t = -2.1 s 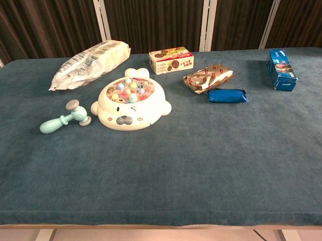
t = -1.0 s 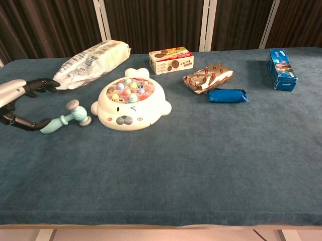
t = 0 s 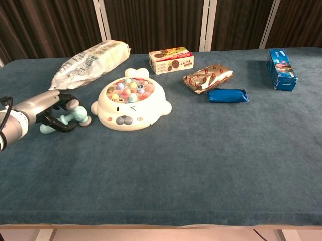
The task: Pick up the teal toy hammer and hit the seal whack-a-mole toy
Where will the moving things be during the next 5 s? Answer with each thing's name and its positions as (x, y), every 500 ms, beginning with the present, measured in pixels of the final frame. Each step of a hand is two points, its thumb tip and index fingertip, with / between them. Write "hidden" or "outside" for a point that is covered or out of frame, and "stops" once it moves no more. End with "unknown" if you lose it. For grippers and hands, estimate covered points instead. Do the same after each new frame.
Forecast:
teal toy hammer: (67, 117) (67, 117) (67, 117) (67, 117) (66, 113) (62, 103) (60, 81) (77, 64) (117, 58) (112, 72) (114, 78)
left robot hand: (77, 124)/(79, 102) (75, 120)/(75, 103) (74, 120)/(74, 104) (72, 119)/(73, 105) (71, 116)/(72, 101) (68, 105)/(68, 90) (65, 85)/(64, 65) (80, 69)/(80, 48) (124, 60)/(122, 43) (119, 74)/(120, 56) (119, 80)/(120, 64)

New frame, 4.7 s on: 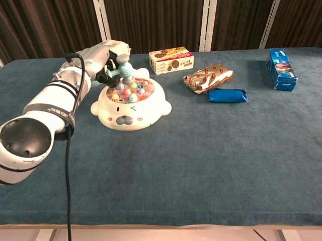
teal toy hammer: (112, 74) (115, 81) (113, 73) (108, 73) (108, 77) (92, 76) (75, 90) (70, 108) (69, 118) (67, 122) (66, 123)
left robot hand: (119, 76)/(119, 59) (120, 83)/(121, 68) (119, 76)/(119, 59) (115, 75)/(115, 60) (113, 79)/(114, 63) (98, 79)/(99, 62) (81, 94)/(83, 76) (76, 112)/(78, 95) (76, 121)/(81, 102) (75, 124)/(84, 103) (75, 126)/(84, 100)

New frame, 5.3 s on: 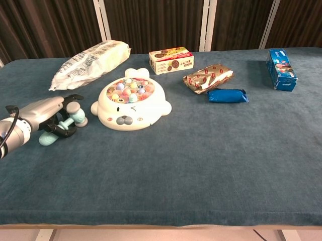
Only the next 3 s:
left robot hand: (76, 128)/(84, 97) (79, 128)/(86, 97) (80, 126)/(86, 96) (80, 123)/(85, 92) (77, 115)/(81, 83) (71, 105)/(75, 71) outside

